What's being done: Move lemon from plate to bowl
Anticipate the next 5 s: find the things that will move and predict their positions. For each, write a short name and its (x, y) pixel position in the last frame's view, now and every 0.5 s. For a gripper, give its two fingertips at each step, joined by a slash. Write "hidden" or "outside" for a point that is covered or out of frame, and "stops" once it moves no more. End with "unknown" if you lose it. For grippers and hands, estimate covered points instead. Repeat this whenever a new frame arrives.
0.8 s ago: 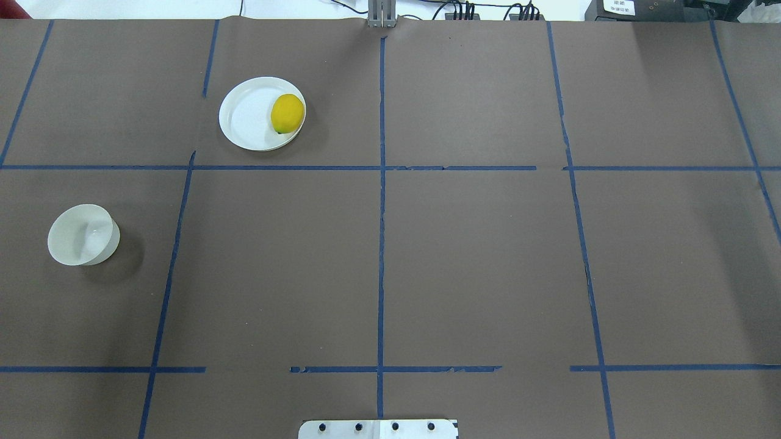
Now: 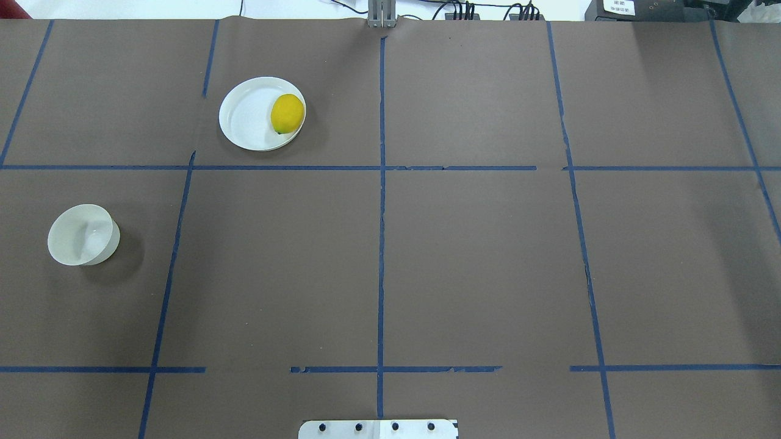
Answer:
yellow lemon: (287, 113) (287, 113) (287, 113) (287, 113) (287, 113) (285, 115) (284, 116) (283, 114) (266, 103) (219, 93) (142, 130)
black robot gripper: outside outside outside outside (249, 97)/(296, 100) (257, 108)/(300, 112) (263, 116)/(303, 119) (265, 118)/(302, 121) (249, 107)/(285, 110) (203, 99)/(239, 99) (124, 135)/(162, 134)

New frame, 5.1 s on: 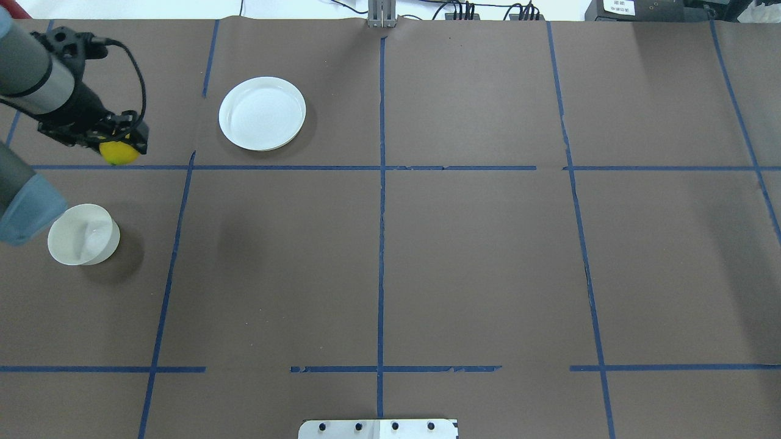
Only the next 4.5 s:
yellow lemon: (117, 146) (61, 195) (69, 215) (82, 233) stops
black robot gripper: (100, 150)/(138, 149) (47, 203)/(80, 198) (55, 222)/(86, 218) (67, 238)/(98, 234) (65, 234)/(99, 232) outside outside outside outside outside

